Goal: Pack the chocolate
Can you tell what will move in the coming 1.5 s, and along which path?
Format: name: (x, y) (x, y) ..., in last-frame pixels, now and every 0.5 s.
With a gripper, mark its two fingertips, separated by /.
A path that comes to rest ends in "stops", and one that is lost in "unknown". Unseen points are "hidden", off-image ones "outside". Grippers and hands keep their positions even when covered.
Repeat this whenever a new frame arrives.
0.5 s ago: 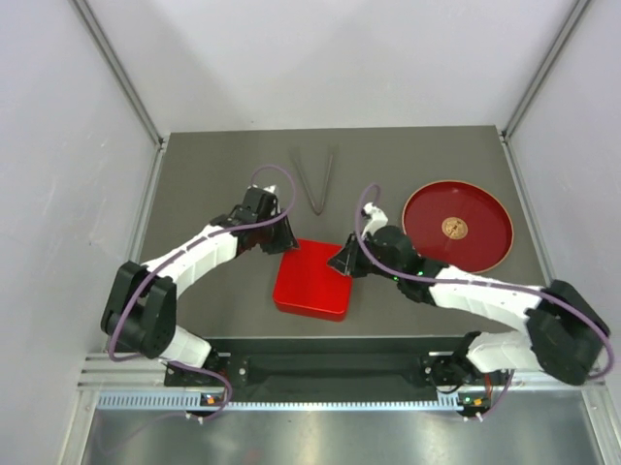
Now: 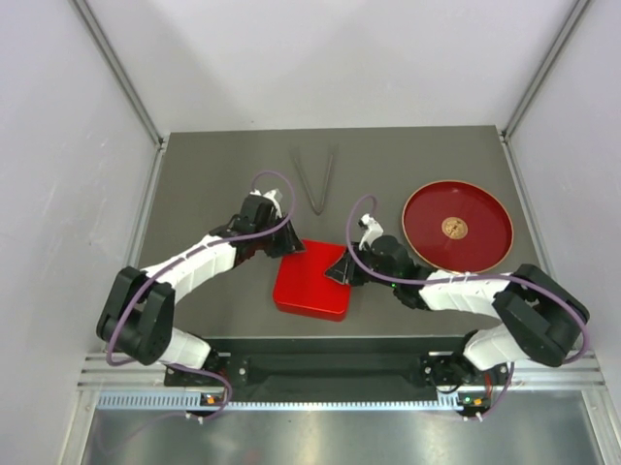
robot's left gripper: (298, 250)/(303, 249) (280, 255)/(287, 253) (281, 258)/(289, 255) (251, 219)/(280, 220)
robot's right gripper: (326, 272)/(328, 272) (284, 289)/(286, 289) (303, 285)/(307, 284) (373, 246)/(405, 244)

